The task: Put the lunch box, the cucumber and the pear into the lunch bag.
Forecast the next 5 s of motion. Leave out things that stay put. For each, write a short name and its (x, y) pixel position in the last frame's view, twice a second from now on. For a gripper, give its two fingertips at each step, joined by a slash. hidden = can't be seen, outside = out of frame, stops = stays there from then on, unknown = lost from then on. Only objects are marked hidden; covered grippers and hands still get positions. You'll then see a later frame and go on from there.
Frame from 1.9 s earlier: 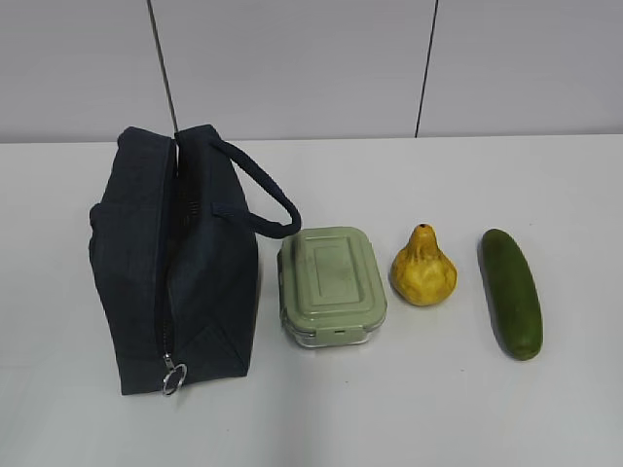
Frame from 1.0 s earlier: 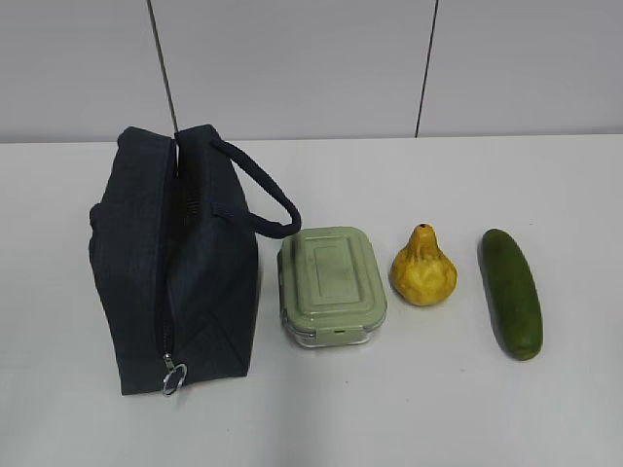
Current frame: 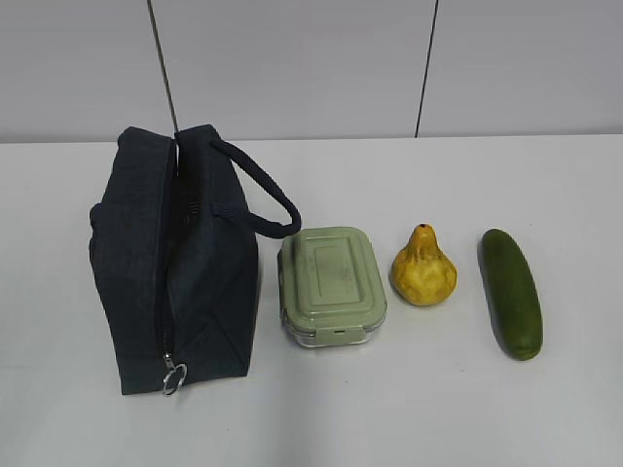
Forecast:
green cucumber: (512, 294) (512, 294) (512, 294) (512, 294) (512, 294) (512, 294) (513, 294) (517, 295) (519, 296) (523, 299) (532, 285)
robot's right gripper: outside outside outside outside (550, 191)/(606, 183) (496, 237)/(548, 235) (490, 277)/(537, 273) (484, 273)/(530, 268) (486, 287)/(531, 281) (493, 291)/(526, 286) (500, 281)/(534, 275)

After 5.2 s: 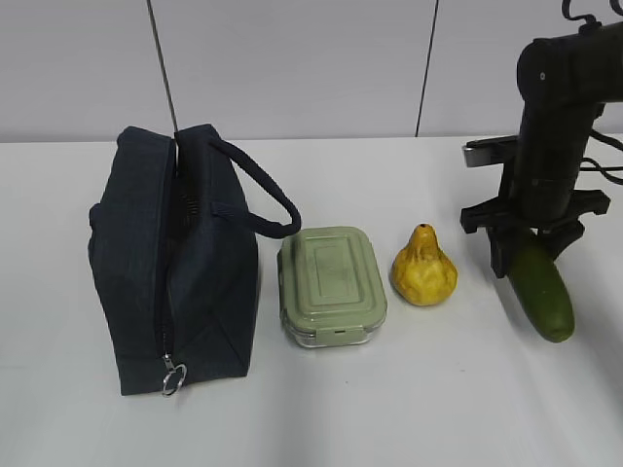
green cucumber: (536, 278) (542, 269) (545, 265) (547, 262) (547, 262) (546, 260) (518, 222) (490, 184) (406, 141) (218, 142) (164, 162)
robot's left gripper: outside outside outside outside (22, 247)/(53, 240) (97, 274)/(123, 272) (117, 272)/(118, 271) stops
robot's right gripper: (504, 271)/(538, 266) (508, 262)/(543, 257) (512, 254)/(547, 248) (513, 254)/(548, 248) (513, 254)/(548, 248) (512, 254)/(548, 248) (512, 253)/(547, 248) (508, 197)/(545, 193) (369, 129)/(399, 138) (166, 126)/(206, 133) (137, 139)/(175, 144)

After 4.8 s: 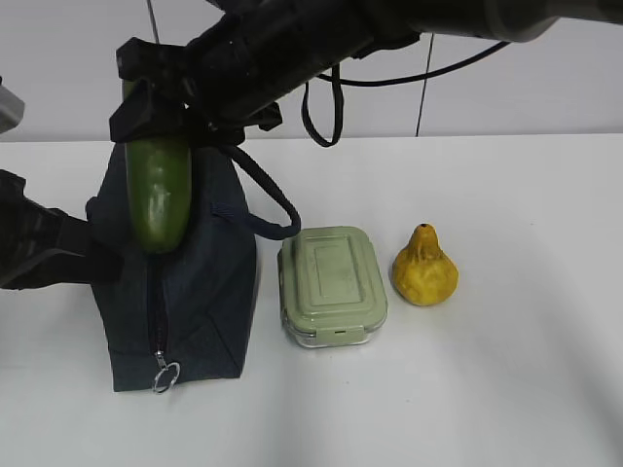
green cucumber: (157, 156) (174, 171) (184, 181) hidden hidden hidden hidden hidden hidden hidden hidden
yellow pear: (423, 270) (423, 270) (423, 270) (423, 270) (423, 270) (423, 270) (423, 270) (423, 270) (423, 270) (424, 270) (424, 233)
robot's right gripper: (126, 128)/(165, 139) (156, 166)/(191, 166) (155, 174)/(195, 173) (162, 180)/(206, 176) (257, 78)/(301, 63) (355, 114)/(399, 92) (396, 206)/(436, 181) (420, 219)/(455, 199) (413, 240)/(448, 223) (413, 259)/(437, 247) (418, 239)/(435, 230)

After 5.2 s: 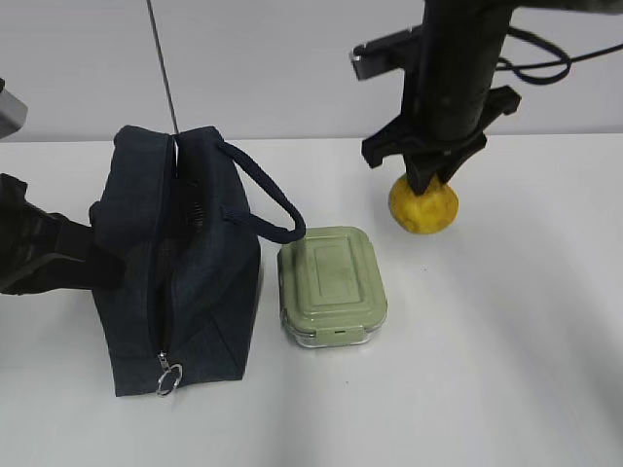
yellow pear: (423, 197) (313, 135) (184, 150) (197, 189) (193, 203) (188, 217) stops
robot's right gripper: (417, 185)/(435, 178) (327, 115)/(345, 111) (199, 128)/(219, 125) (198, 175)/(216, 171) (179, 157)/(217, 149) (282, 71)/(323, 53) (424, 145)/(465, 125) (456, 250)/(485, 236) (441, 206)/(461, 200) (424, 208)/(443, 206) (347, 260)/(363, 261)

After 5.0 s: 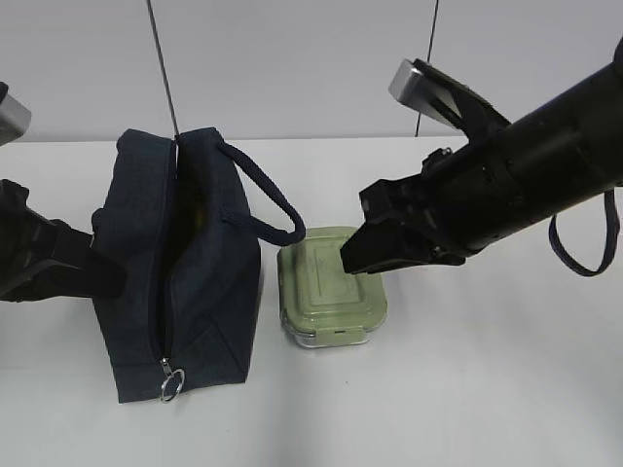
green-lidded lunch box: (332, 286) (332, 286) (332, 286) (332, 286) (332, 286) (332, 286) (332, 286) (330, 287) (320, 290) (315, 292) (312, 294)
robot's right gripper: (347, 260)/(363, 261) (420, 222)/(435, 226) (389, 252)/(400, 257) (391, 242)/(405, 247) (371, 249)/(401, 262) (372, 255)/(403, 269) (363, 251)/(392, 266) (360, 259)/(388, 275) (337, 285)/(367, 297) (330, 279)/(360, 293) (329, 276)/(350, 287)

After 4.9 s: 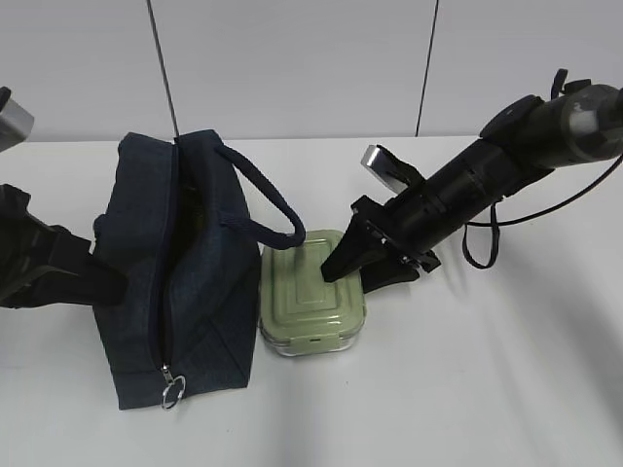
green-lidded lunch box: (311, 293) (313, 298) (314, 300) (321, 296) (327, 293) (333, 283) (341, 267) (348, 235) (354, 200) (353, 157) (321, 130)
robot's right gripper: (329, 275)/(351, 287) (330, 277)/(349, 288) (330, 278)/(349, 288) (333, 276)/(352, 287) (348, 269)/(366, 280) (351, 264)/(369, 274) (357, 247)/(375, 256) (378, 232)/(396, 242) (382, 196)/(399, 206) (374, 142)/(390, 158) (355, 110)/(372, 130)

